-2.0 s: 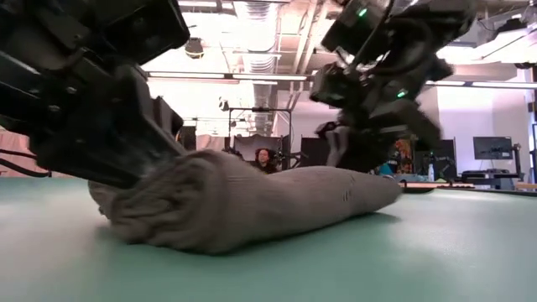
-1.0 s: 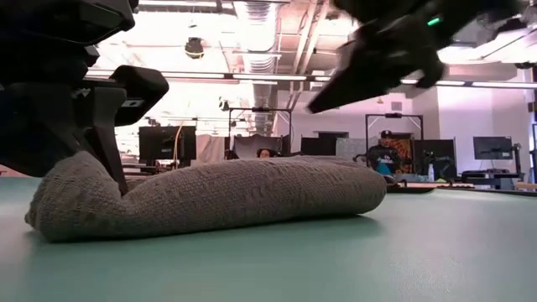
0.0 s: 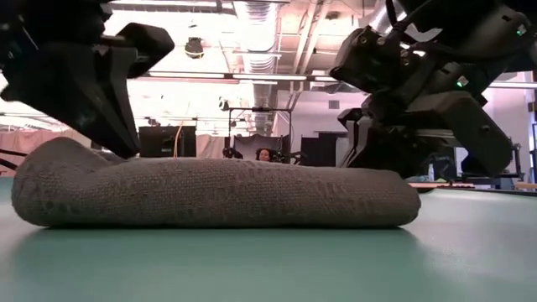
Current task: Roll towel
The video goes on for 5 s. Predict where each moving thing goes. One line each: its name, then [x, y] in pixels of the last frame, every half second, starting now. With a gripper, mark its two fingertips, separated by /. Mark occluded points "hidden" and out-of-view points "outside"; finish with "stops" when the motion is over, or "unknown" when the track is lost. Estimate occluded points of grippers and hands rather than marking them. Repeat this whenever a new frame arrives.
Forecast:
grey towel: [214, 191] [214, 193] [218, 198] [229, 200] [234, 202] [227, 204] [215, 206] [232, 198] [248, 188] [258, 178] [269, 168]
left gripper: [128, 157]/[138, 153] [196, 123]/[203, 119] [203, 185]/[211, 182] [207, 188]/[215, 184] [211, 189]/[220, 185] [214, 190]/[222, 185] [215, 190]/[223, 185] [234, 140]/[241, 135] [244, 126]/[251, 120] [246, 144]/[253, 138] [247, 161]/[254, 156]
right gripper: [346, 174]/[338, 172] [348, 174]/[340, 172] [359, 166]/[344, 161] [413, 125]/[361, 112] [420, 175]/[351, 128] [391, 236]/[339, 174] [374, 221]/[366, 182] [404, 214]/[400, 185] [419, 195]/[410, 172] [416, 165]/[407, 149] [412, 136]/[403, 125]

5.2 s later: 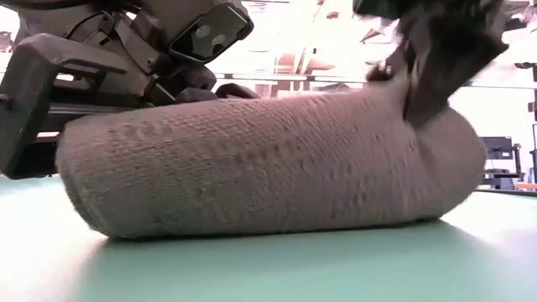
grey towel: [273, 164] [261, 166] [249, 168] [232, 167] [218, 170] [219, 162] [219, 157] [231, 161] [199, 151] [193, 154] [190, 155]
left gripper: [248, 168]/[255, 164] [248, 168]/[255, 164] [248, 168]/[255, 164] [248, 168]/[255, 164] [247, 168]/[255, 164] [244, 168]/[252, 164] [240, 169]/[248, 165] [237, 163]/[245, 159] [189, 143]/[208, 139] [108, 167]/[176, 162] [51, 187]/[152, 181]
right gripper: [411, 124]/[401, 116] [394, 139]/[384, 130] [377, 155]/[366, 145] [347, 136]/[338, 130] [332, 130]/[323, 127] [328, 142]/[318, 139] [309, 148]/[299, 145] [301, 153]/[291, 151] [299, 156]/[289, 154] stops

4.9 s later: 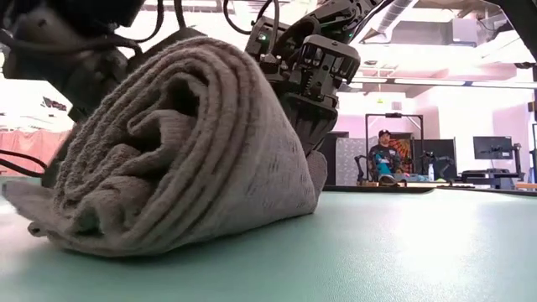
grey towel: [189, 155] [197, 152] [203, 148] [168, 155] [168, 155] [168, 188] [181, 193] [168, 195] [168, 196] [168, 195] [188, 187]
left gripper: [44, 186]/[151, 180] [73, 191]/[157, 184] [96, 175]/[165, 164] [165, 73]/[184, 68] [236, 81]/[244, 73] [216, 165]/[224, 161] [197, 173]/[206, 170] [186, 174]/[197, 170] [188, 174]/[198, 170] [171, 178]/[181, 174] [177, 97]/[183, 91]
right gripper: [302, 159]/[292, 157] [293, 158]/[283, 155] [291, 165]/[281, 162] [286, 166]/[276, 164] [286, 166]/[276, 164] [287, 168]/[277, 165] [301, 158]/[290, 155] [302, 102]/[289, 98] [285, 122]/[275, 117] [276, 158]/[268, 153] [288, 170]/[281, 166]

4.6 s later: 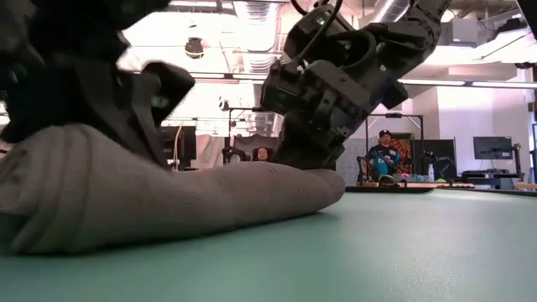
grey towel: [168, 195] [195, 184] [223, 184] [233, 191] [256, 194] [273, 191] [283, 188] stops
left gripper: [163, 180]/[173, 175] [182, 66]/[187, 60] [195, 102]/[199, 95] [210, 148]/[216, 141] [197, 173]/[203, 167] outside outside outside outside outside outside
right gripper: [275, 170]/[268, 166] [293, 170]/[286, 165] [310, 174]/[303, 170] [315, 176]/[308, 171] [328, 177]/[321, 173] [354, 124]/[348, 120] [383, 44]/[378, 40] outside outside outside [478, 5]/[475, 1]

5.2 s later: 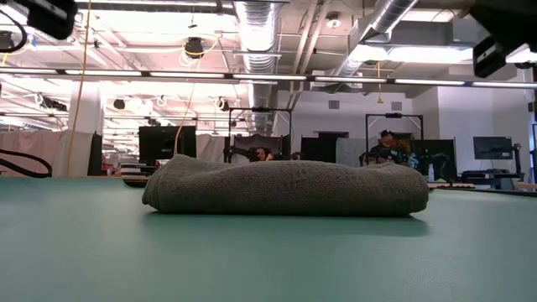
left gripper: outside outside [38, 46]/[42, 44] [44, 70]/[49, 67] [36, 43]/[40, 41] [70, 68]/[74, 65] [91, 82]/[95, 80] [102, 89]/[107, 86] [117, 103]/[121, 101] [127, 106]/[130, 103] [133, 108]/[136, 104]
right gripper: [472, 13]/[469, 9] [464, 57]/[461, 53] [452, 70]/[450, 65] [445, 79]/[443, 75] [445, 80]/[443, 76] [449, 77]/[447, 73] [467, 50]/[464, 46] [425, 75]/[423, 71] [417, 96]/[415, 91] stops

